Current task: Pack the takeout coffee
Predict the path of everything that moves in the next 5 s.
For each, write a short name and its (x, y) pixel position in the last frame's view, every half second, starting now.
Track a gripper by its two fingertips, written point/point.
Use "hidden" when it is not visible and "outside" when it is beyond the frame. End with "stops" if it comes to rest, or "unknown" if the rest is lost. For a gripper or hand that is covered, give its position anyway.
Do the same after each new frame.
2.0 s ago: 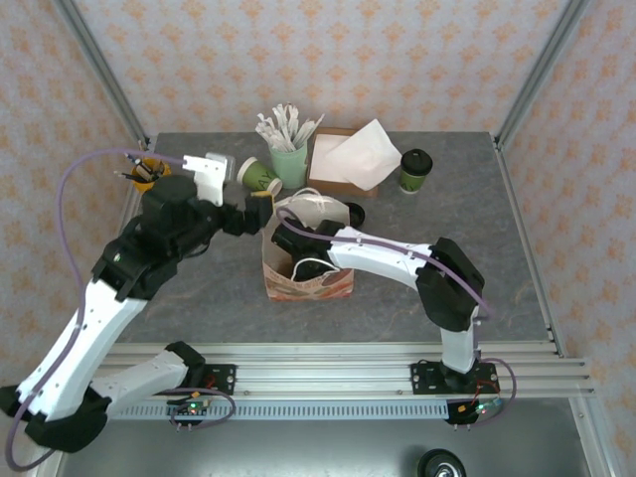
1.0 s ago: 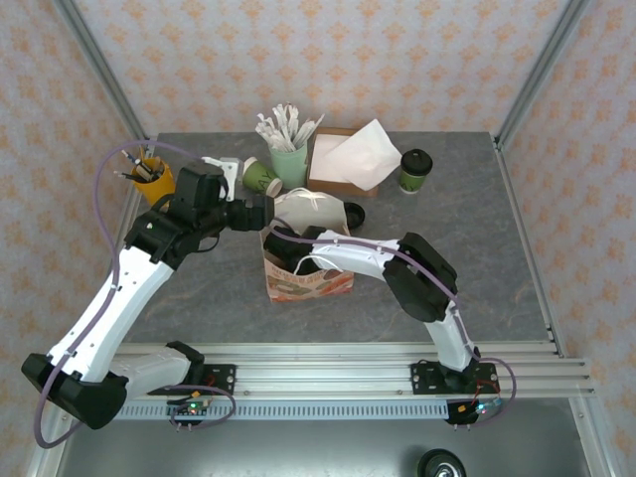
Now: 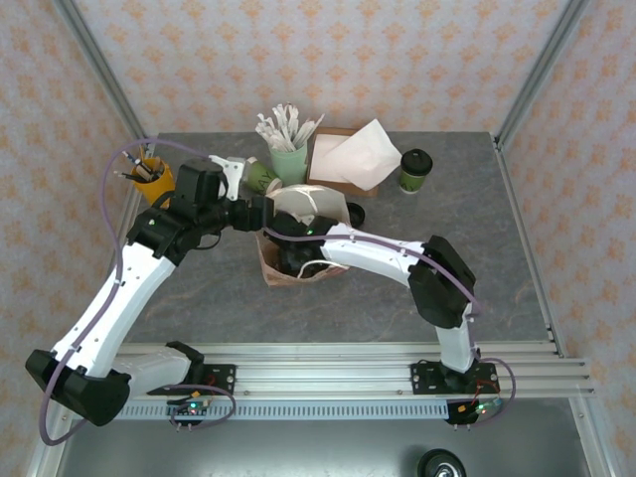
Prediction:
printed paper bag: (303, 236) (309, 252) (311, 253) (315, 260) (320, 271) (323, 278) (320, 271) (316, 264) (320, 261) (306, 252) (290, 237)
brown cardboard cup carrier: (302, 257) (310, 269) (311, 266) (317, 270) (324, 277) (330, 282) hidden hidden hidden hidden (295, 250)
robot's left gripper: (240, 199)/(269, 204) (248, 202)/(265, 204) (245, 196)/(268, 199) (244, 181)/(275, 189) (260, 193)/(282, 209) (275, 200)/(287, 218) (294, 220)/(300, 232) (284, 199)/(284, 199) (277, 192)/(277, 192) (272, 189)/(272, 189) (251, 193)/(252, 193)
robot's right gripper: (293, 262)/(325, 255) (293, 257)/(329, 249) (287, 244)/(323, 229) (282, 209)/(318, 187) (287, 261)/(318, 240) (299, 269)/(325, 243) (294, 266)/(320, 240) (293, 261)/(318, 233) (281, 228)/(307, 197) (294, 167)/(336, 151) (355, 112)/(396, 128)

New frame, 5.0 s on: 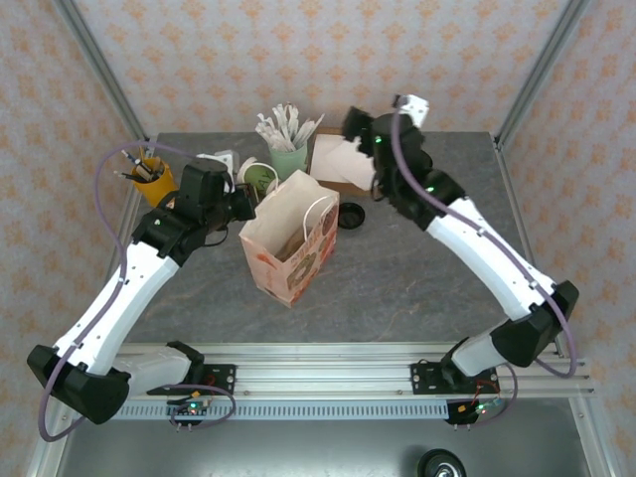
green coffee cup with black lid: (414, 171) (414, 171) (414, 171) (414, 171) (416, 172) (417, 173) (411, 194) (401, 229) (394, 246) stops
robot's left gripper: (251, 193)/(252, 193) (277, 190)/(278, 190) (275, 193)/(275, 193) (273, 199)/(273, 199) (271, 199)/(272, 199) (272, 198)/(272, 198) (282, 200)/(282, 200) (276, 199)/(276, 199) (277, 200)/(277, 200) (275, 200)/(275, 200) (270, 200)/(270, 199)
robot's right gripper: (358, 113)/(398, 129) (415, 171)/(450, 183) (402, 161)/(435, 169) (399, 164)/(431, 171) (400, 167)/(431, 174) (405, 167)/(430, 172) (407, 171)/(433, 177) (389, 225)/(416, 231) (379, 245)/(410, 251) (379, 242)/(415, 247) (381, 250)/(417, 252)

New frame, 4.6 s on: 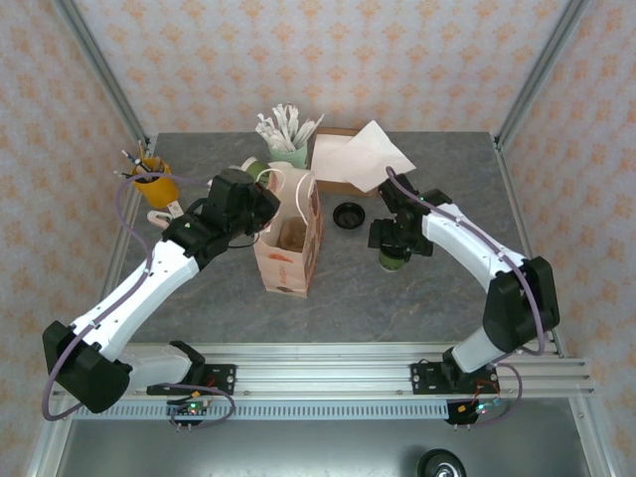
green coffee cup with black lid: (395, 250) (395, 250) (395, 250) (396, 248) (389, 216) (358, 178) hidden hidden hidden hidden hidden
robot's left gripper: (274, 200)/(274, 200) (269, 199)/(270, 199) (270, 199)/(270, 199) (276, 200)/(276, 200) (266, 207)/(279, 197) (193, 177)/(233, 172) (252, 182)/(252, 182) (253, 200)/(253, 200) (243, 198)/(243, 198) (244, 197)/(244, 197) (196, 191)/(233, 184)
robot's right gripper: (379, 244)/(415, 249) (382, 249)/(418, 251) (380, 248)/(415, 250) (382, 246)/(413, 248) (378, 206)/(412, 214) (347, 169)/(384, 178) (308, 161)/(347, 167) (274, 183)/(314, 189) (266, 208)/(305, 212) (266, 223)/(303, 225) (287, 241)/(321, 234)

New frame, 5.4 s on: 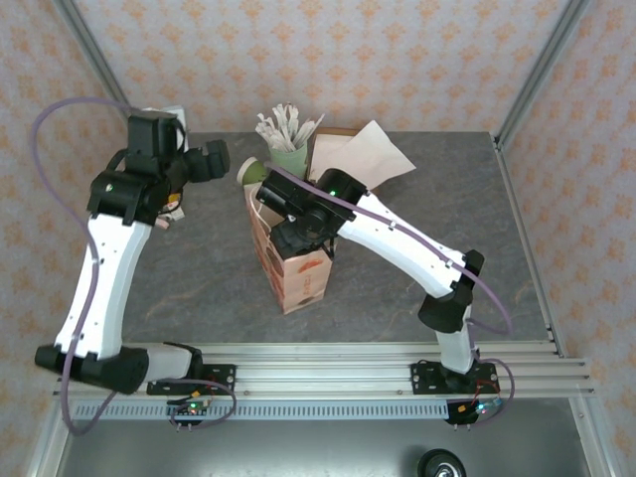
robot's left gripper: (174, 157)/(218, 151) (226, 166)/(253, 171) (242, 186)/(262, 193) (250, 193)/(250, 193) (254, 193)/(254, 193) (259, 193)/(259, 193) stops
robot's right gripper: (289, 244)/(321, 228) (274, 245)/(305, 228) (271, 246)/(302, 230) (271, 246)/(301, 230) (269, 254)/(299, 239) (278, 259)/(308, 245) (276, 264)/(306, 252) (277, 270)/(307, 258) (279, 265)/(308, 252) (286, 267)/(314, 254) (282, 263)/(311, 250)

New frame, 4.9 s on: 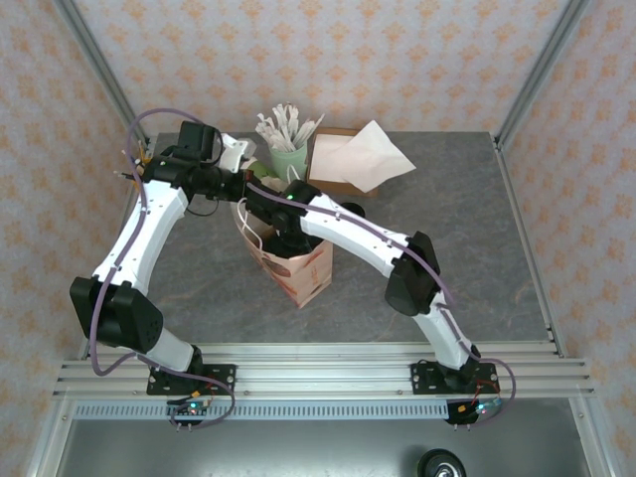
robot's right gripper: (283, 264)/(311, 251) (289, 265)/(317, 250) (295, 270)/(323, 257) (298, 276)/(325, 263) (298, 279)/(325, 266) (291, 280)/(318, 268) (279, 282)/(306, 271) stops

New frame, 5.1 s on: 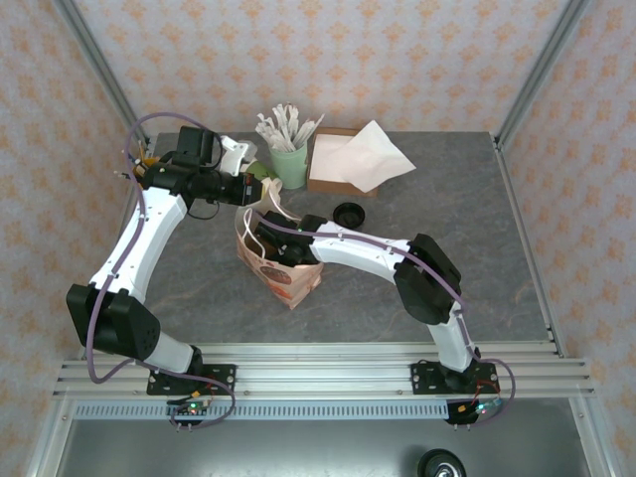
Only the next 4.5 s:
printed paper bag: (278, 247) (278, 247) (277, 247) (276, 248) (282, 247) (287, 246) (292, 246) (294, 245) (295, 242) (307, 234)
robot's right gripper: (280, 285)/(307, 274) (280, 285)/(307, 274) (279, 285)/(306, 274) (279, 283)/(306, 272) (282, 280)/(310, 270) (288, 279)/(318, 269) (289, 276)/(324, 266) (289, 266)/(325, 257) (280, 226)/(319, 220) (285, 198)/(328, 194)

